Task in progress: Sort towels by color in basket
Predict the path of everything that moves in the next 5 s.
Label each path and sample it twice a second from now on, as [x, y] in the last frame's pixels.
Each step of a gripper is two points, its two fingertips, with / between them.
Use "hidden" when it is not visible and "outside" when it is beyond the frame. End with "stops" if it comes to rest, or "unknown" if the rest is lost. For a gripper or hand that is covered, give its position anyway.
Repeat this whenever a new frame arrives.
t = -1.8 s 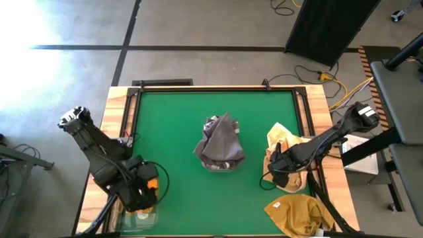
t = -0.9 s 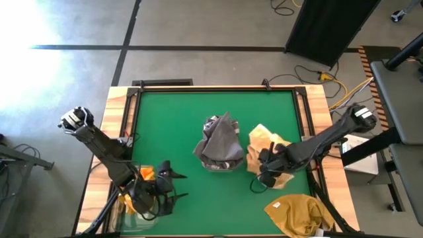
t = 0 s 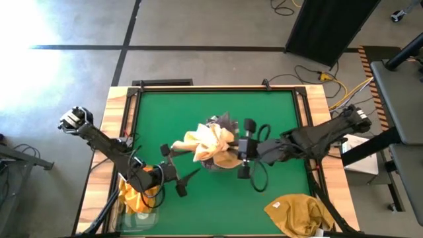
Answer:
peach towel: [209, 145] [208, 153] [207, 161] [177, 178] [146, 204] [138, 205] [136, 206] [136, 209] [135, 212] stops
robot's left gripper: [193, 152]/[200, 168] [205, 152]/[209, 170] [211, 163]/[211, 169] [190, 162]/[190, 165] [146, 200]/[147, 203] [145, 190]/[146, 193] [133, 210]/[134, 212] [141, 210]/[142, 213] [142, 215]/[144, 219] [135, 221]/[139, 232] [129, 208]/[133, 219]
robot's right gripper: [226, 147]/[226, 146] [208, 165]/[208, 164] [205, 166]/[204, 161] [217, 164]/[216, 152] [234, 160]/[235, 150] [231, 160]/[232, 151] [231, 158]/[231, 149] [231, 158]/[231, 150] [231, 158]/[231, 150] [251, 171]/[252, 158] [275, 184]/[282, 169]

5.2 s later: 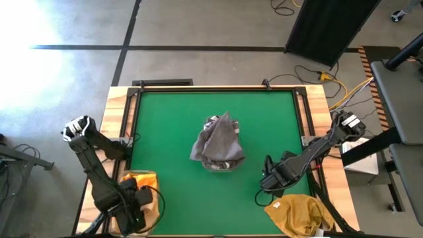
mustard yellow towel: [299, 214] [299, 214] [299, 214] [299, 214] [299, 214] [299, 214] [301, 215] [298, 216] [265, 207] [227, 194] [198, 189]
robot's left gripper: [134, 203]/[137, 215] [148, 195]/[150, 208] [128, 199]/[130, 203] [141, 206]/[141, 207] [136, 205]/[138, 210] [143, 188]/[145, 198] [166, 191]/[167, 203] [167, 184]/[168, 195] [166, 179]/[168, 190] [186, 185]/[188, 201] [202, 181]/[205, 196]
robot's right gripper: [277, 184]/[284, 169] [277, 184]/[284, 169] [276, 183]/[282, 168] [273, 184]/[279, 168] [293, 195]/[301, 181] [291, 209]/[300, 194] [305, 224]/[315, 210] [301, 226]/[303, 221] [261, 205]/[261, 204] [211, 188]/[211, 187] [201, 187]/[201, 186]

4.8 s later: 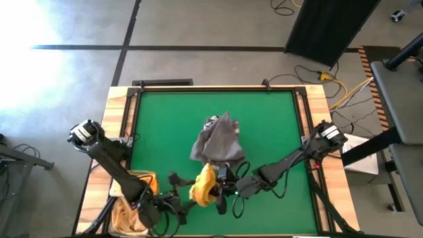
mustard yellow towel: [204, 186] [189, 194] [173, 202] [148, 209] [141, 210] [138, 209] stops
robot's left gripper: [197, 184]/[200, 199] [206, 179]/[209, 191] [186, 192]/[187, 194] [134, 207]/[134, 208] [126, 207]/[127, 208] [132, 202]/[133, 205] [130, 202]/[133, 211] [130, 193]/[133, 202] [139, 205]/[140, 207] [138, 209]/[141, 217] [129, 196]/[133, 207]
robot's right gripper: [202, 187]/[202, 186] [201, 191]/[201, 188] [215, 198]/[215, 189] [224, 204]/[224, 193] [225, 203]/[225, 193] [225, 203]/[224, 192] [226, 204]/[225, 190] stops

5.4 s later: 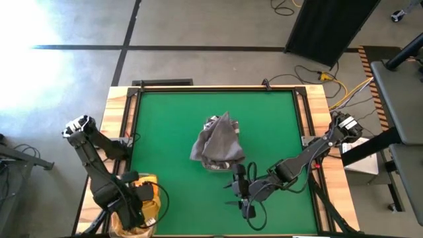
robot's left gripper: [138, 200]/[139, 202] [175, 175]/[175, 175] [173, 156]/[173, 156] [166, 155]/[166, 155] [173, 148]/[173, 148] [170, 148]/[170, 148] stops
robot's right gripper: [226, 204]/[224, 189] [214, 183]/[214, 180] [226, 156]/[226, 156] [258, 133]/[258, 133] [273, 133]/[273, 133] [269, 137]/[269, 137] stops

